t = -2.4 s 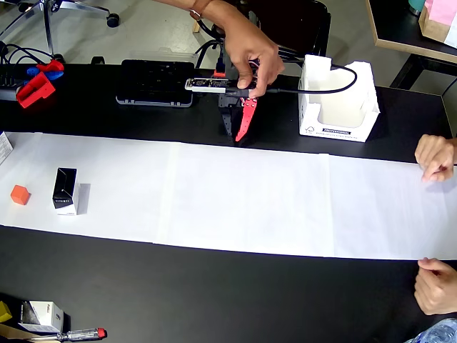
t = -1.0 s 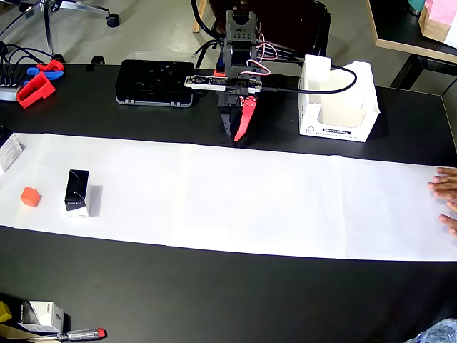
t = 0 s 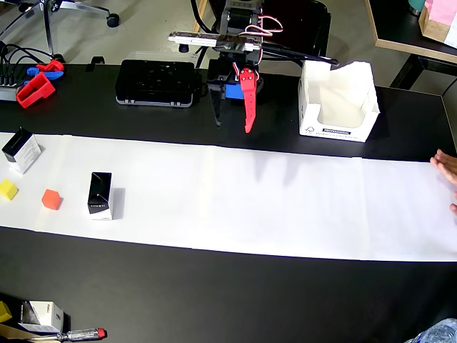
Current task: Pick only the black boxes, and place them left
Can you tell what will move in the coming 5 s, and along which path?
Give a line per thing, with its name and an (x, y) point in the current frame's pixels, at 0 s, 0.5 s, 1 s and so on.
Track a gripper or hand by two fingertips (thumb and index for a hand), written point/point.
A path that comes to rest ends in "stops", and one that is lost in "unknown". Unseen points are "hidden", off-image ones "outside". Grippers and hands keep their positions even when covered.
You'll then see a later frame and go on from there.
black and white box: (101, 196) (112, 197) (123, 198) (134, 199) (175, 177) (225, 151) (275, 124) (340, 86) (356, 78) (350, 97) (338, 100)
black and white box: (21, 150) (30, 151) (38, 151) (46, 152) (56, 152) (67, 152) (77, 153) (88, 154) (98, 154) (109, 155) (120, 156)
black and white box: hidden hidden hidden hidden hidden hidden (2, 188) (8, 187) (15, 188) (23, 189) (34, 190)
orange cube: (51, 199) (61, 201) (70, 201) (80, 202) (91, 203) (103, 204) (114, 204) (126, 206) (137, 206) (149, 207) (161, 209)
yellow cube: (8, 189) (17, 190) (25, 191) (34, 192) (44, 193) (55, 194) (65, 194) (76, 195) (86, 196) (96, 197) (108, 199)
green cube: hidden hidden hidden hidden hidden hidden (13, 151) (22, 152) (30, 152) (40, 152) (50, 153)
hand with wristwatch on the left: outside outside outside outside outside outside outside outside (4, 30)/(19, 28) (9, 30)/(37, 24) outside
upper right hand: (453, 182)/(431, 160) (454, 171)/(443, 156) (454, 179)/(437, 159) (456, 165)/(451, 152) (456, 163)/(455, 154) (456, 167)/(455, 159) (456, 170)/(455, 164) (456, 169)/(452, 157) (456, 171)/(454, 164) outside outside
gripper: (220, 133)/(245, 136) (163, 137)/(213, 154) (129, 162)/(178, 179) (122, 189)/(168, 200) (137, 209)/(151, 212) (183, 182)/(195, 187) (276, 129)/(290, 130) (342, 87)/(356, 83) (344, 81)/(356, 80) (341, 85)/(381, 81) (321, 84)/(367, 72)

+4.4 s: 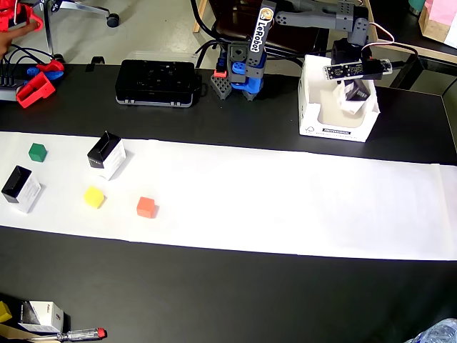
black and white box: (353, 96) (340, 99) stops
black and white box: (106, 155) (118, 156) (128, 157) (139, 158) (149, 159) (160, 160) (171, 163) (202, 154) (273, 112) (337, 73) (354, 83)
black and white box: (21, 189) (32, 190) (40, 191) (50, 193) (60, 194) (71, 195) (83, 196) (91, 197) (103, 199) (115, 200) (135, 201)
orange cube: (146, 207) (159, 208) (170, 210) (181, 211) (192, 212) (204, 214) (218, 215) (227, 217) (240, 217) (252, 218) (273, 219)
yellow cube: (94, 197) (106, 198) (116, 200) (127, 201) (138, 202) (150, 203) (162, 205) (171, 206) (184, 207) (196, 208) (216, 209)
green cube: (38, 152) (48, 153) (57, 154) (65, 155) (75, 156) (86, 157) (97, 158) (104, 159) (116, 160) (127, 160) (145, 161)
hand with wristwatch on the left: (9, 30)/(37, 24) outside outside outside outside outside outside outside outside outside (7, 46)/(33, 44)
gripper: (341, 86)/(376, 84) (332, 76)/(376, 62) (240, 106)/(293, 114) (174, 100)/(224, 122) (139, 128)/(185, 154) (143, 144)/(188, 167) (163, 168)/(195, 181) (195, 167)/(211, 173) (277, 119)/(296, 120) (334, 84)/(352, 79) (345, 93)/(362, 91)

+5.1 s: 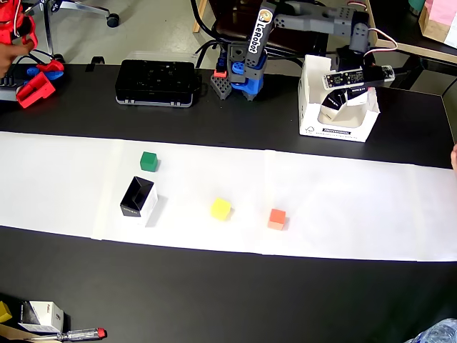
black and white box: (356, 87) (355, 111) stops
black and white box: (139, 202) (157, 202) (176, 204) (194, 205) (213, 207) (233, 209) (220, 204) (278, 114) (338, 70) (322, 89) (321, 101)
orange cube: (277, 219) (294, 220) (312, 222) (329, 223) (346, 224) (366, 225) (379, 227) (391, 227) (404, 228) (415, 228) (427, 228)
yellow cube: (221, 209) (239, 210) (257, 212) (275, 213) (292, 215) (313, 217) (327, 217) (341, 218) (355, 219) (366, 219) (380, 220)
green cube: (149, 161) (166, 163) (183, 164) (200, 166) (216, 167) hidden (250, 170) (264, 171) (278, 172) (291, 173) (304, 174)
hand with wristwatch on the left: (7, 46)/(33, 44) (4, 43)/(31, 34) outside outside outside outside outside outside outside outside outside
gripper: (345, 97)/(362, 96) (346, 100)/(385, 98) (291, 99)/(337, 90) (221, 119)/(269, 128) (207, 164)/(253, 181) (222, 206)/(267, 220) (216, 201)/(232, 207) (279, 126)/(298, 127) (337, 85)/(353, 81) (316, 98)/(332, 97) (307, 84)/(351, 69)

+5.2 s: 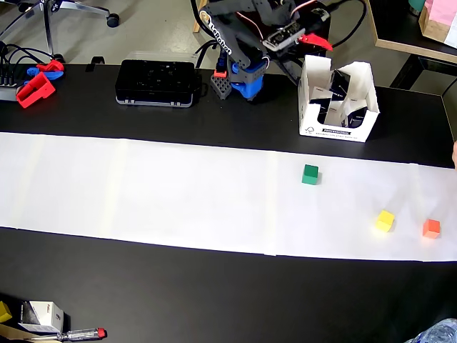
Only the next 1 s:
orange cube: (431, 229) (444, 229) (447, 229)
yellow cube: (385, 221) (399, 222) (402, 222)
green cube: (310, 174) (326, 176) (328, 176)
upper right hand: (456, 166)/(453, 156) (456, 174)/(453, 161) (451, 164)/(436, 163)
gripper: (296, 80)/(335, 58) (256, 78)/(258, 78) (220, 140)/(220, 140)

